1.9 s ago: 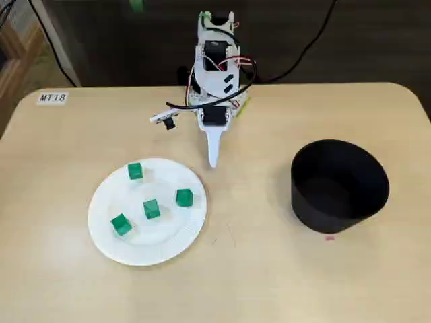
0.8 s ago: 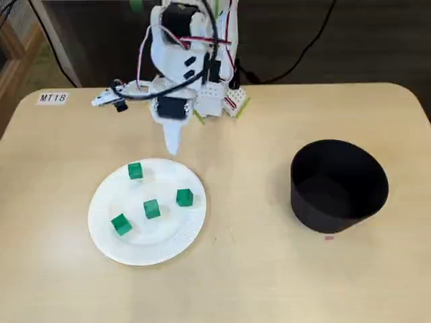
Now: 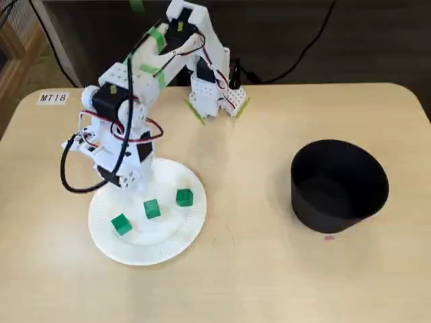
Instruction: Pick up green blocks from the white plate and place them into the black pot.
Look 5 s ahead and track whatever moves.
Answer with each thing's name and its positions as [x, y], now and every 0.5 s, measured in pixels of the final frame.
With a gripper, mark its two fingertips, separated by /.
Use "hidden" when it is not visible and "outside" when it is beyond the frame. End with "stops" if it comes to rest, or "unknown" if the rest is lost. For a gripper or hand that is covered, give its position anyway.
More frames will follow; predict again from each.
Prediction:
green block: [121, 225] [121, 225] [121, 225] [105, 227] [226, 187] [316, 135] [333, 152] [338, 196] [324, 215] stops
gripper: [139, 195]/[129, 205] [131, 201]/[108, 222] [131, 210]/[109, 230] [121, 229]/[112, 236] [208, 203]/[208, 209] [338, 114]/[349, 113] [336, 160]/[346, 162] [334, 171]/[358, 175] [266, 170]/[266, 170] [165, 167]/[165, 167] [155, 176]/[154, 199]

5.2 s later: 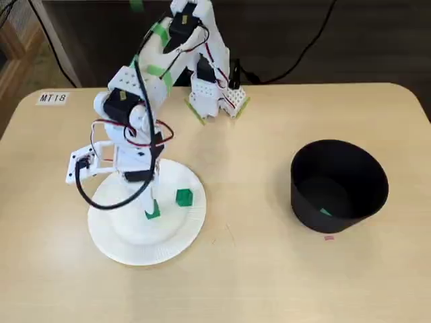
green block: [324, 215] [324, 215] [324, 215] [324, 215] [324, 215] [323, 214] [319, 212] [314, 209] stops
green block: [152, 209] [152, 209] [210, 189] [283, 163] [342, 148] [344, 183] [342, 201] [335, 182] stops
gripper: [151, 184]/[151, 211] [155, 190]/[156, 218] [151, 206]/[150, 216] [193, 173]/[194, 178] [343, 155]/[352, 154] [345, 171]/[354, 171] [326, 171]/[331, 171] [204, 159]/[204, 159] [159, 149]/[159, 149] [155, 150]/[131, 161] [148, 158]/[124, 169]

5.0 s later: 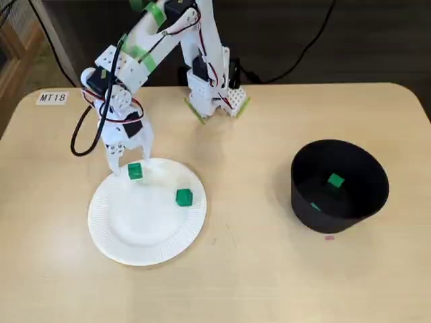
green block: [135, 171] [137, 173] [127, 192] [223, 177] [320, 161] [341, 171] [345, 187] [348, 203] stops
gripper: [148, 158]/[124, 169] [140, 172]/[131, 177] [136, 192]/[125, 194] [345, 144]/[351, 140] [344, 158]/[353, 156] [331, 163]/[358, 162] [259, 165]/[260, 165] [172, 161]/[172, 161] [184, 163]/[184, 163] [193, 175]/[195, 186] [185, 175]/[182, 204]

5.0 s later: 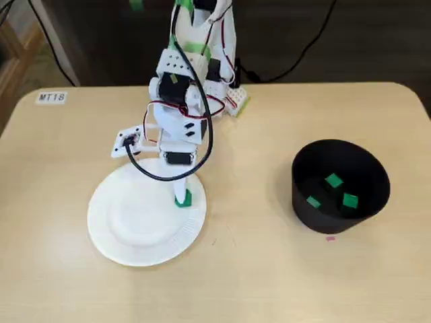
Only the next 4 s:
green block: [184, 197] [183, 197] [213, 194] [252, 190] [282, 187] [312, 184] [315, 184] [318, 185] [321, 186]
gripper: [185, 175]/[182, 204] [185, 190]/[183, 210] [179, 205]/[177, 213] [366, 167]/[376, 165] [353, 172]/[361, 171] [348, 158]/[356, 154] [254, 130]/[254, 130] [238, 155]/[238, 155] [230, 166]/[230, 166]

